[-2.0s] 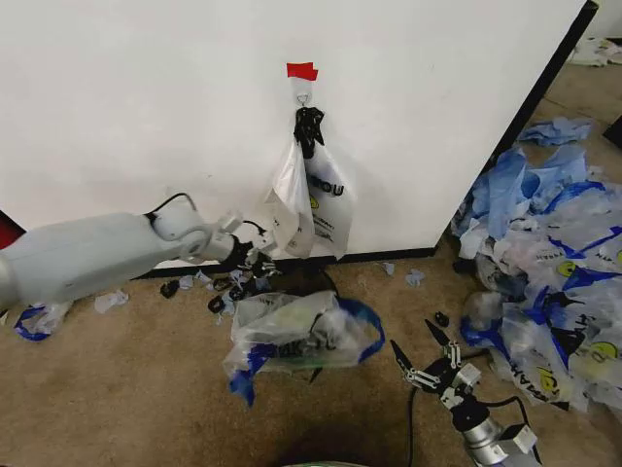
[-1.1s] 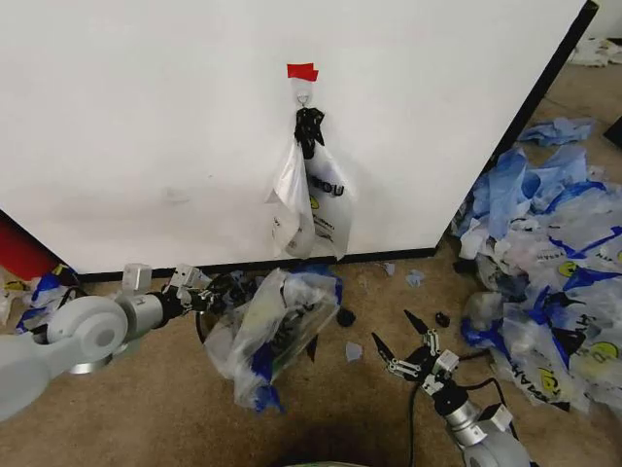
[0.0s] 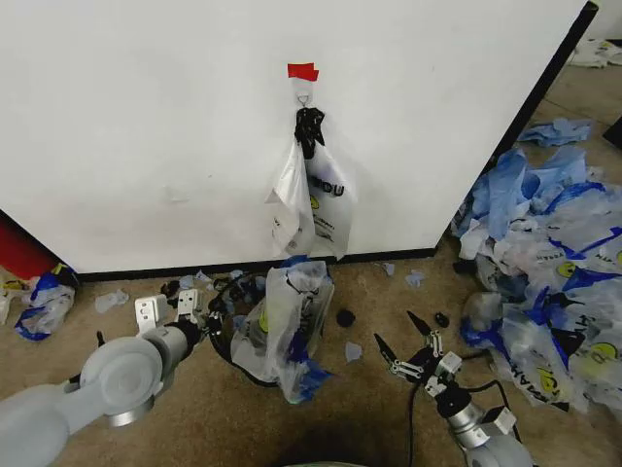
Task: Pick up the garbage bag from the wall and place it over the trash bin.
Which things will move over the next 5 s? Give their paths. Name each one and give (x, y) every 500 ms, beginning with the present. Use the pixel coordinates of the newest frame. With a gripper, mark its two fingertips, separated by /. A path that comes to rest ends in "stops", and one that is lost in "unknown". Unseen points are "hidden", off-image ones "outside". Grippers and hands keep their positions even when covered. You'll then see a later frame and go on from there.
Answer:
translucent plastic bag with blue handles: (285, 330) (290, 335) (295, 348) (301, 353) (306, 357) (307, 356) (307, 356) (307, 356) (307, 356) (306, 355) (305, 351)
round black trash bin: (260, 330) (266, 337) (277, 349) (282, 352) (287, 354) stops
robot's left gripper: (225, 309)/(226, 309) (229, 325)/(229, 325) (237, 338)/(237, 338) (239, 341)/(249, 340) (219, 336)/(249, 336) (202, 310)/(239, 314) (194, 307)/(231, 309) (193, 309)/(230, 310) (190, 312)/(227, 313) (191, 313)/(227, 314) (193, 317)/(228, 317)
robot's right gripper: (409, 313)/(381, 334) (411, 311)/(384, 332) (412, 310)/(385, 331) (414, 309)/(387, 331) (413, 308)/(386, 329) (409, 297)/(380, 314) (390, 308)/(356, 310) (378, 325)/(344, 328) (368, 337)/(333, 338) (358, 338)/(325, 341) (350, 338)/(321, 340)

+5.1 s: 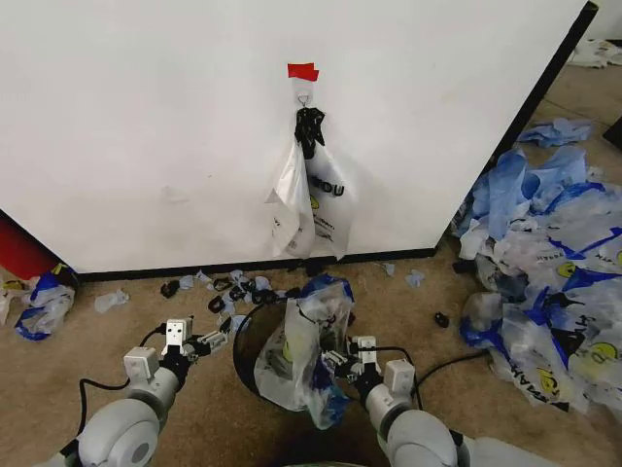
translucent plastic bag with blue handles: (305, 350) (308, 342) (310, 334) (312, 326) (309, 320) (303, 318) (304, 318) (305, 317) (306, 316) (309, 315) (312, 313)
round black trash bin: (288, 353) (289, 349) (291, 344) (292, 338) (290, 330) (286, 330) (286, 329) (286, 328) (287, 328) stops
robot's left gripper: (193, 317)/(228, 317) (193, 315)/(229, 316) (192, 314)/(228, 315) (222, 291)/(259, 292) (266, 329)/(301, 331) (261, 330)/(293, 330) (264, 324)/(296, 324) (277, 323)/(310, 321) (279, 332)/(311, 328) (282, 335)/(314, 330) (293, 338)/(319, 334)
robot's right gripper: (348, 337)/(322, 339) (336, 337)/(329, 338) (327, 339)/(327, 339) (335, 315)/(335, 315) (327, 309)/(326, 309) (322, 308)/(322, 308) (323, 307)/(323, 307) (325, 306)/(324, 306) (327, 305)/(327, 305) (329, 305)/(329, 305) (332, 304)/(332, 304)

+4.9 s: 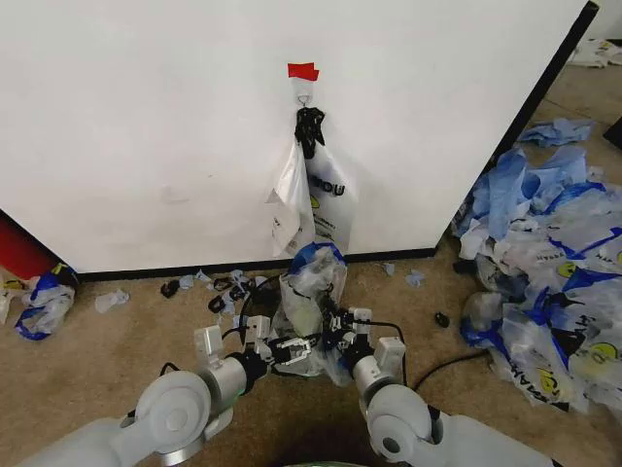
translucent plastic bag with blue handles: (312, 313) (314, 312) (314, 310) (311, 305) (308, 302) (306, 300) (308, 301) (310, 303) (299, 314) (288, 322) (286, 324)
round black trash bin: (291, 326) (292, 325) (295, 322) (298, 317) (303, 313) (305, 311) (306, 311) (307, 313) (296, 326) (283, 337) (280, 340)
robot's left gripper: (289, 338)/(319, 333) (299, 335)/(312, 333) (291, 330)/(291, 330) (283, 336)/(283, 336) (269, 341)/(269, 341) (260, 337)/(260, 337) (266, 328)/(274, 328) (251, 312)/(280, 315) (247, 295)/(282, 299) (238, 289)/(272, 292) (236, 292)/(269, 296)
robot's right gripper: (332, 304)/(331, 304) (333, 304)/(333, 304) (336, 301)/(336, 301) (341, 298)/(340, 298) (345, 294)/(344, 294) (347, 292)/(347, 292) (350, 293)/(350, 293) (352, 295)/(351, 295) (339, 301)/(339, 301) (327, 308)/(327, 308) (326, 308)/(326, 308)

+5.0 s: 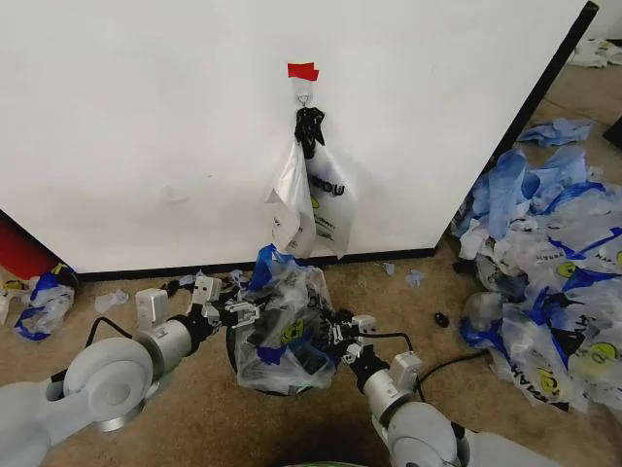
translucent plastic bag with blue handles: (286, 324) (289, 322) (289, 321) (289, 320) (289, 318) (290, 317) (291, 315) (293, 313) (291, 316) (282, 321) (270, 323)
round black trash bin: (280, 340) (283, 338) (284, 336) (285, 334) (286, 334) (287, 333) (288, 330) (289, 329) (287, 332) (279, 338) (266, 341)
robot's left gripper: (236, 292)/(269, 296) (247, 293)/(263, 294) (254, 293)/(255, 293) (253, 296)/(253, 296) (247, 288)/(250, 288) (244, 285)/(247, 285) (246, 282)/(257, 283) (230, 285)/(260, 288) (234, 284)/(257, 287) (235, 272)/(254, 274) (232, 270)/(252, 272)
robot's right gripper: (326, 308)/(326, 308) (329, 307)/(329, 307) (329, 307)/(329, 308) (331, 302)/(331, 302) (332, 304)/(331, 304) (334, 302)/(334, 302) (336, 300)/(336, 300) (336, 299)/(336, 299) (336, 298)/(336, 298) (327, 303)/(327, 303) (314, 301)/(314, 301)

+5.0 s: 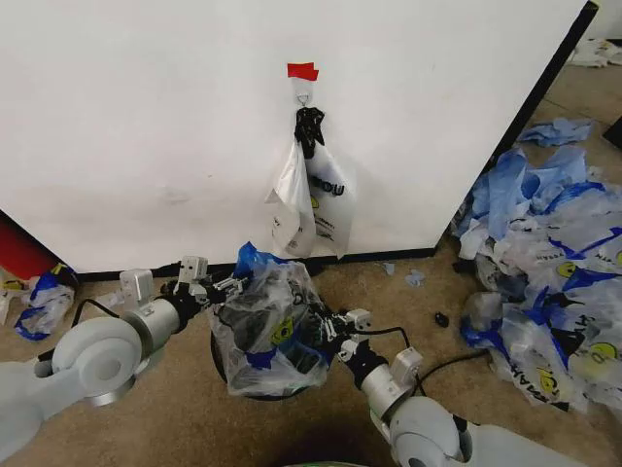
translucent plastic bag with blue handles: (270, 323) (272, 317) (274, 312) (275, 305) (275, 298) (280, 298) (288, 297) (294, 295) (277, 297) (265, 298) (258, 297)
round black trash bin: (266, 341) (268, 335) (270, 328) (273, 315) (276, 303) (282, 301) (290, 299) (296, 297) (279, 299) (265, 300) (258, 299)
robot's left gripper: (232, 270)/(252, 272) (239, 271)/(244, 272) (241, 271)/(241, 271) (228, 270)/(228, 270) (229, 278)/(229, 278) (223, 269)/(228, 269) (204, 250)/(230, 254) (244, 260)/(278, 281) (262, 291)/(294, 314) (256, 297)/(287, 318) (247, 302)/(273, 323)
robot's right gripper: (314, 301)/(314, 301) (316, 296)/(316, 296) (318, 292)/(318, 292) (318, 285)/(318, 285) (326, 269)/(326, 269) (330, 269)/(330, 269) (337, 273)/(336, 273) (345, 271)/(345, 271) (328, 270)/(328, 270) (313, 270)/(313, 270) (303, 268)/(303, 268)

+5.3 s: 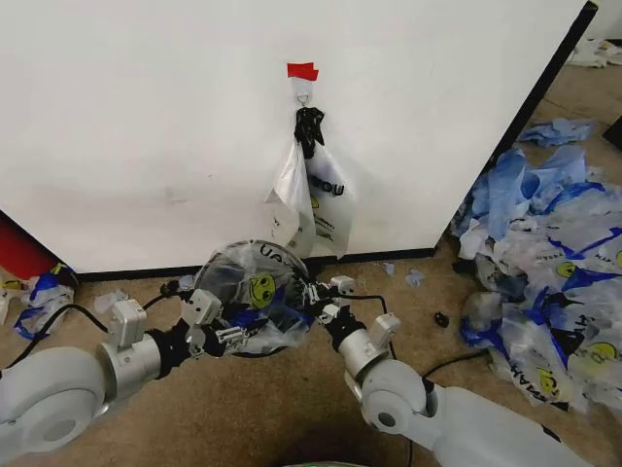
translucent plastic bag with blue handles: (254, 297) (259, 291) (267, 282) (288, 266) (295, 256) (292, 260) (290, 273) (291, 279) (292, 282) (297, 284) (299, 286)
round black trash bin: (254, 299) (259, 293) (267, 284) (289, 265) (296, 253) (293, 253) (291, 267) (292, 275) (293, 278) (298, 281) (300, 282)
robot's left gripper: (249, 305)/(266, 318) (256, 313)/(256, 313) (266, 303)/(267, 303) (283, 305)/(283, 305) (290, 317)/(290, 317) (279, 323)/(279, 324) (267, 328)/(267, 328) (255, 332)/(255, 332) (251, 339)/(255, 341) (243, 333)/(264, 347) (199, 296)/(233, 312)
robot's right gripper: (300, 267)/(299, 267) (298, 266)/(298, 266) (310, 259)/(309, 259) (338, 245)/(338, 245) (348, 233)/(348, 232) (345, 235)/(344, 235) (342, 247)/(342, 247) (343, 256)/(343, 256) (344, 258)/(344, 258) (348, 259)/(348, 259) (346, 268)/(345, 268)

